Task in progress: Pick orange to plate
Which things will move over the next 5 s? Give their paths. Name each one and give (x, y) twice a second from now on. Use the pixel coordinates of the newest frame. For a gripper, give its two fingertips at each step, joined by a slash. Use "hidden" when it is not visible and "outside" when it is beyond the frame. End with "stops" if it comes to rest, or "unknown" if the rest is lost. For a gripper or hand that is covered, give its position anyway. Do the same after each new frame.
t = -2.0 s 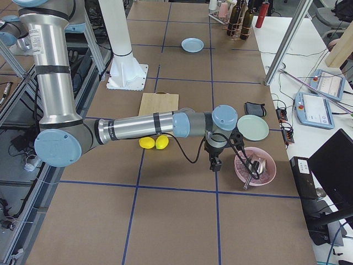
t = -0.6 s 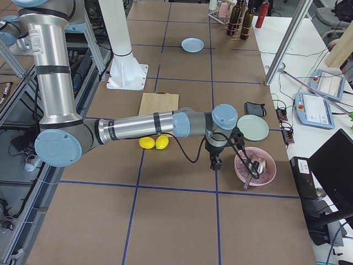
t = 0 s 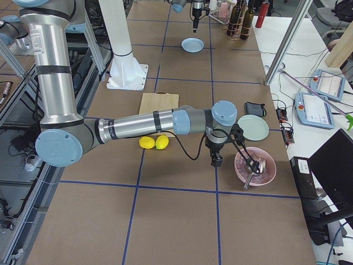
light blue plate: (192, 45) (192, 45) (192, 45) (192, 47) (192, 56) (192, 66) (190, 74) (188, 78) stops
robot's left gripper: (195, 29)/(193, 33) (193, 35)/(192, 39) (193, 37)/(193, 41) (193, 39)/(193, 40) (195, 41)/(195, 41) (193, 57)/(193, 57) (187, 69)/(187, 69) (187, 71)/(187, 72) (192, 59)/(193, 60) (194, 55)/(195, 56) (195, 54)/(195, 56)
robot's right gripper: (207, 146)/(213, 164) (206, 147)/(211, 164) (206, 146)/(212, 163) (206, 146)/(212, 164) (206, 144)/(211, 162) (206, 141)/(212, 159) (207, 139)/(212, 157) (206, 136)/(212, 153) (203, 118)/(208, 133) (199, 110)/(202, 122) (196, 110)/(199, 121)

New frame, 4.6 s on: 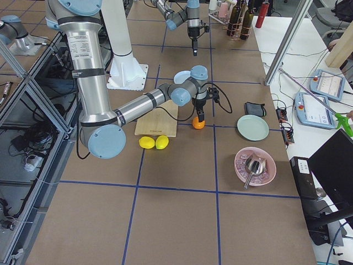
orange: (199, 123) (199, 123) (199, 123) (199, 123) (199, 123) (196, 109) (194, 95) (192, 88) (191, 84) (189, 80) (189, 79)
robot's left gripper: (194, 55)/(195, 56) (195, 54)/(195, 56) (194, 54)/(195, 55) (194, 54)/(195, 55) (194, 54)/(195, 55) (194, 53)/(194, 54) (193, 48)/(194, 49) (197, 32)/(197, 32) stops
robot's right gripper: (198, 110)/(201, 122) (196, 110)/(199, 121) (197, 111)/(199, 122) (198, 114)/(200, 125) (199, 117)/(200, 128) (199, 120)/(200, 129) (198, 101)/(198, 109) (191, 75)/(190, 83) (189, 74)/(188, 82) (190, 76)/(189, 84) (192, 71)/(190, 81)

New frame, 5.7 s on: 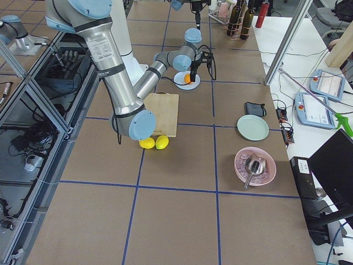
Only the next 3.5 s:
robot's left gripper: (203, 21)/(201, 23) (209, 0)/(206, 4) outside outside outside outside stops
robot's right gripper: (201, 86)/(201, 100) (213, 125)/(216, 142) (213, 142)/(216, 161) (213, 142)/(215, 161) (213, 142)/(215, 160) (212, 142)/(215, 160) (209, 147)/(211, 165) (209, 148)/(211, 166)

